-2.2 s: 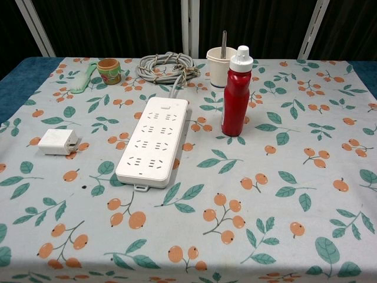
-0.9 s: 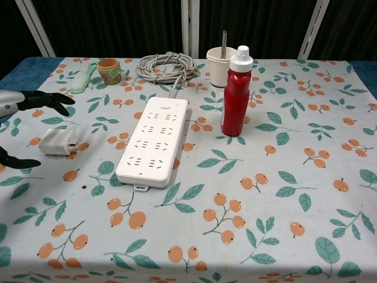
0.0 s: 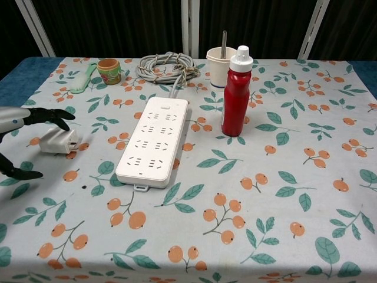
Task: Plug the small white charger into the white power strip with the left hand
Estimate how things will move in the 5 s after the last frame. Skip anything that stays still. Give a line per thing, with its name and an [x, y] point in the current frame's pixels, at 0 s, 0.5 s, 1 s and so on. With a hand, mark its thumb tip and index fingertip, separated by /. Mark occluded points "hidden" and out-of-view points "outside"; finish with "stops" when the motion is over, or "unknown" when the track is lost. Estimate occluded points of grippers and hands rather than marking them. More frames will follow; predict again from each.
small white charger: [59, 140] [55, 134] [55, 133] [54, 133] [54, 132] [52, 123] [64, 131] [72, 132] stops
left robot hand: [42, 175]/[75, 118] [48, 166]/[75, 114] [55, 144]/[70, 112] [54, 143]/[61, 120] [52, 139]/[55, 121] [50, 130]/[55, 113] [57, 137]/[71, 122] [60, 133]/[80, 117] [57, 133]/[80, 110] [62, 130]/[76, 109] [70, 139]/[82, 120]

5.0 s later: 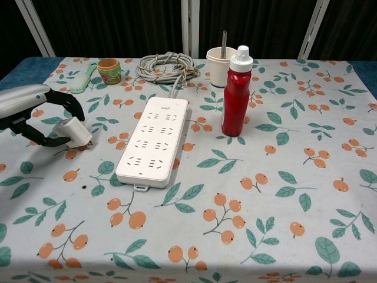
small white charger: [72, 133] [78, 128] [108, 115] [133, 123] [134, 126] [132, 128] [130, 129] [131, 129] [134, 128] stops
left robot hand: [70, 139]/[82, 120] [78, 135]/[85, 118] [107, 123]/[117, 104] [132, 129]/[143, 112] [134, 133]/[145, 115] [132, 135]/[143, 117] [129, 136]/[141, 119] [131, 136]/[143, 120] [134, 137]/[146, 120] stops

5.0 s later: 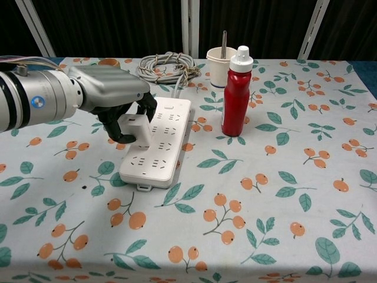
small white charger: [135, 130] [138, 132] [140, 132] [139, 132] [140, 132] stops
left robot hand: [135, 139]/[148, 122] [139, 142]/[152, 125] [139, 145]/[160, 121] [143, 132]/[168, 102] [146, 104]/[164, 77] [152, 83]/[163, 74] [177, 70]/[171, 90] [178, 79]/[171, 98] [177, 77]/[171, 96] [126, 39]/[128, 43] outside

